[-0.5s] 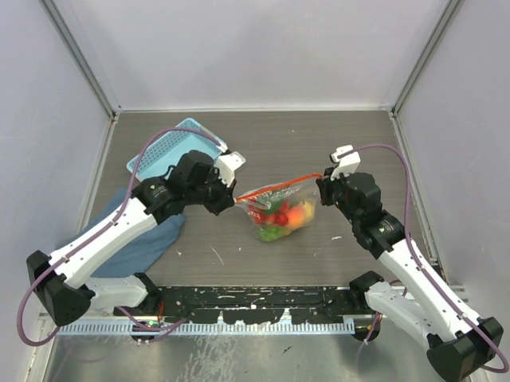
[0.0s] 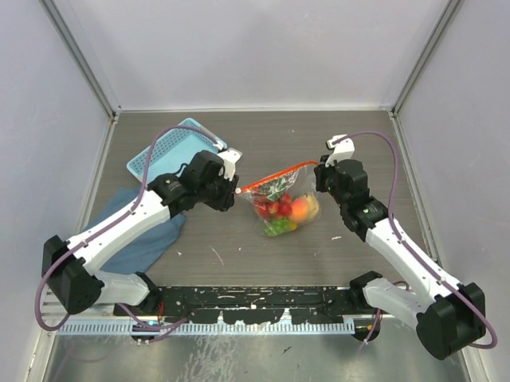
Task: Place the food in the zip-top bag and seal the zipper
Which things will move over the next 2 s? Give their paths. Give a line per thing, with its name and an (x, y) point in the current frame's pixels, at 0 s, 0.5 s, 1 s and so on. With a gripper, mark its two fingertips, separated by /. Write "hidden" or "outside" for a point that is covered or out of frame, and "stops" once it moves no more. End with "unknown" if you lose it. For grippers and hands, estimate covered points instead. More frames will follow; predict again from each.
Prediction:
clear zip-top bag of fruit: (283, 201) (278, 188) (273, 182) stops
robot's left gripper: (226, 198)/(233, 201) (178, 186)/(202, 184) (128, 193)/(159, 189) (113, 206)/(144, 201) (114, 206)/(145, 200)
robot's right gripper: (317, 169)/(317, 169) (312, 171)/(332, 171) (345, 174)/(375, 182) (360, 186)/(387, 200) (358, 189)/(384, 202)

